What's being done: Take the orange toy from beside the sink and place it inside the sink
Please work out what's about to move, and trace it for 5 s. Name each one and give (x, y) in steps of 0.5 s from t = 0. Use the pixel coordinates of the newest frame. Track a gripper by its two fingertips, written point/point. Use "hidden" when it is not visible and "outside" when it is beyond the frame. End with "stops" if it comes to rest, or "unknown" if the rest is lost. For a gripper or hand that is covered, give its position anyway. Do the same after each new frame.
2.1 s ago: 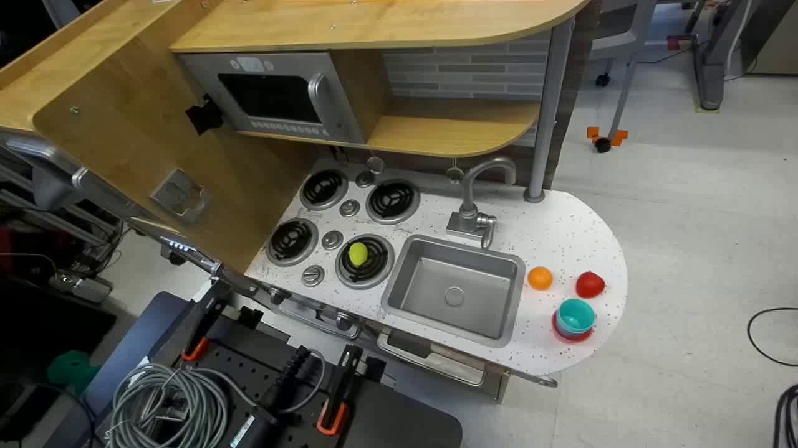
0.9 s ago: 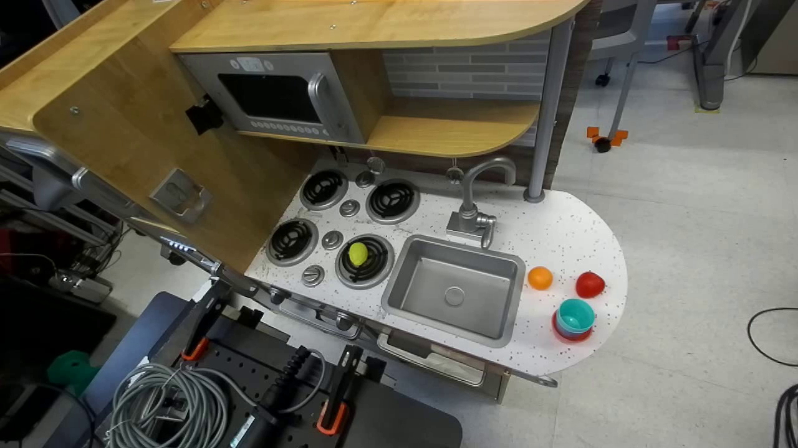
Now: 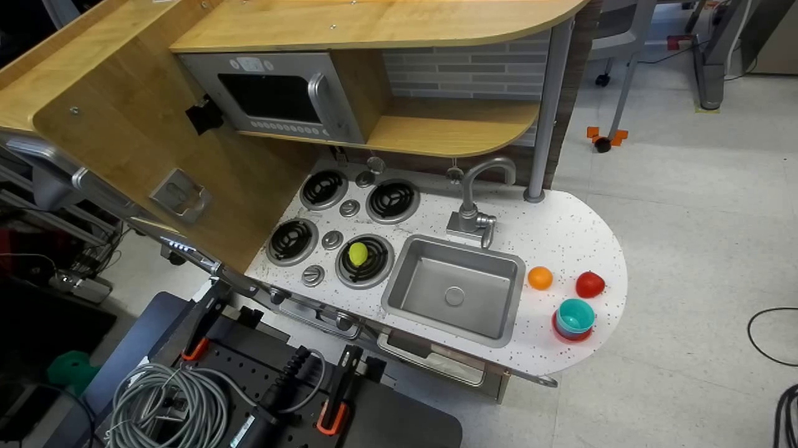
gripper: outside (50, 256)/outside (204, 165)/(130, 158) (342, 174)/(269, 170) (412, 189)/(341, 184) (477, 196)/(404, 194) (558, 240)/(475, 233) (592, 256)/(513, 247) (591, 256)/(521, 249) (578, 257)/(516, 251) (574, 267)/(516, 263)

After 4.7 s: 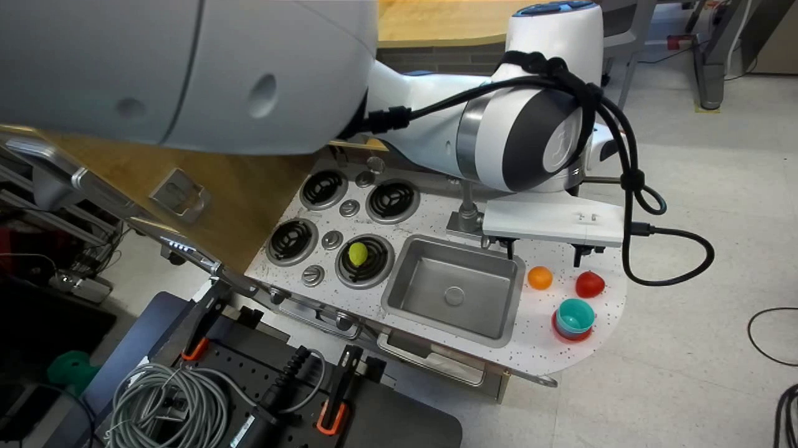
orange toy ball: (540, 277) (540, 277) (540, 277) (541, 272) (543, 252) (508, 262) (466, 283) (425, 308) (414, 313) (428, 303) (433, 294)
gripper: (576, 262)/(516, 256) (572, 269)/(517, 267) (568, 273)/(517, 275) (555, 276)/(529, 278) (561, 244)/(537, 248) (527, 254)/(503, 258) (481, 277)/(458, 281) (434, 316)/(411, 315) (428, 312)/(407, 306) (443, 306)/(425, 300) (453, 293)/(436, 289)

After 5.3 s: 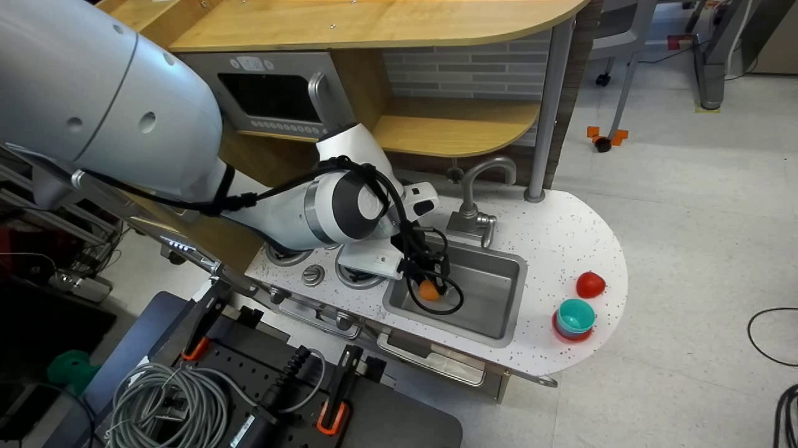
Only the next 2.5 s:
gripper: (444, 289)/(428, 286) (438, 287)/(422, 285) (443, 291)/(423, 290) (454, 291)/(415, 291) (442, 283)/(398, 280) (422, 327)/(370, 306)

